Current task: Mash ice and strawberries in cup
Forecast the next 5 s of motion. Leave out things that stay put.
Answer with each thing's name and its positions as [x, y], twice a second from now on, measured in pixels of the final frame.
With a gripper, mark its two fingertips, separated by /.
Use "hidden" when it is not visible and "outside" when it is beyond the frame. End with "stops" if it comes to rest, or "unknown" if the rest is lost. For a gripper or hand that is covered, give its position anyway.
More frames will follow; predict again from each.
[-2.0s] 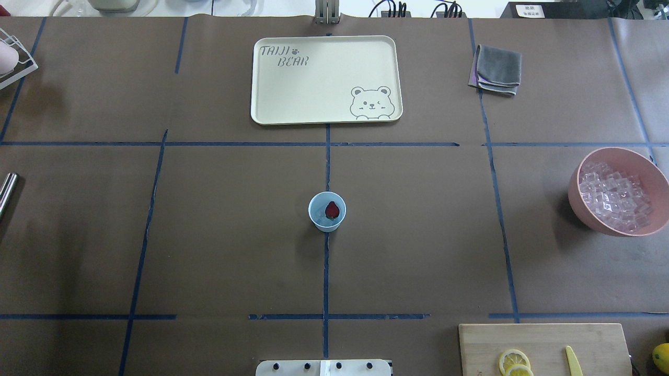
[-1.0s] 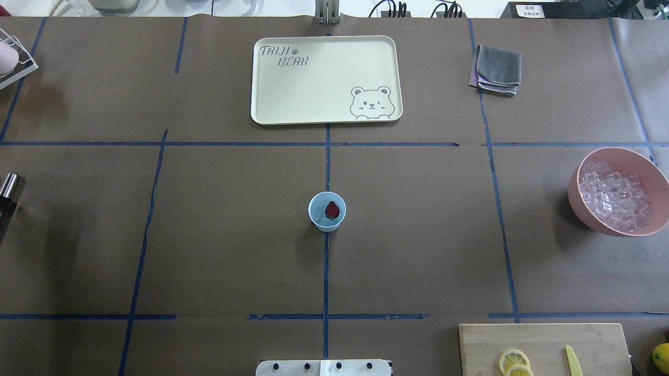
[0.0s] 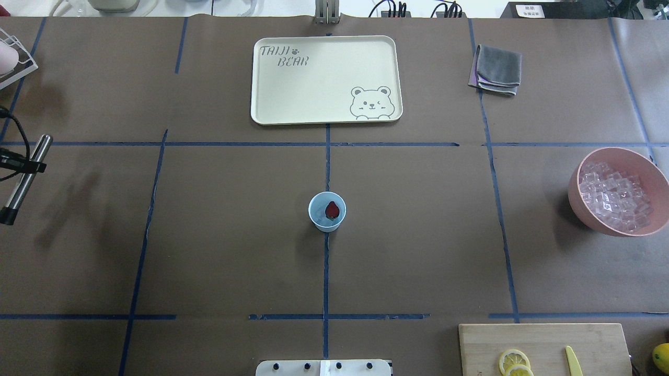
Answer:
steel muddler with black tip: [26, 180] [113, 122] [231, 130] [313, 145] [329, 157] [331, 183] [331, 197] [332, 202] [333, 201] [336, 160] [320, 138]
robot's left gripper: [39, 163]/[49, 167] [129, 98]/[138, 105] [264, 128]/[270, 138] [327, 134]/[333, 149] [339, 147]/[344, 163] [338, 177]/[343, 192] [338, 188]/[343, 202] [337, 195]/[342, 209] [341, 176]/[347, 190] [344, 138]/[351, 153] [328, 130]/[337, 145]

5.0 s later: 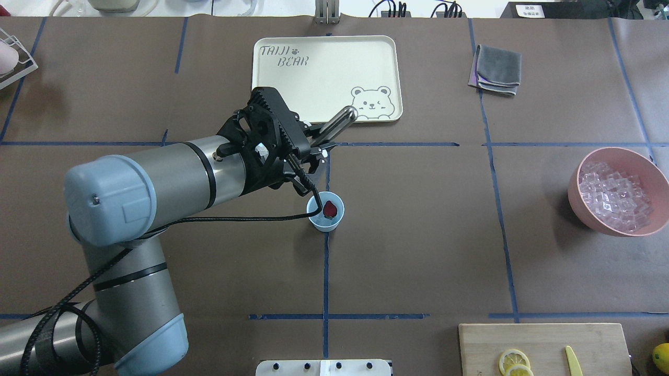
steel muddler with black tip: [319, 137] [276, 135] hidden hidden hidden hidden [4, 203] stops
robot's left gripper: [325, 131]/[333, 145] [247, 131]/[256, 143] [114, 121]/[125, 131] [14, 139]/[28, 145] outside outside/[1, 187] outside/[23, 196] outside outside stops

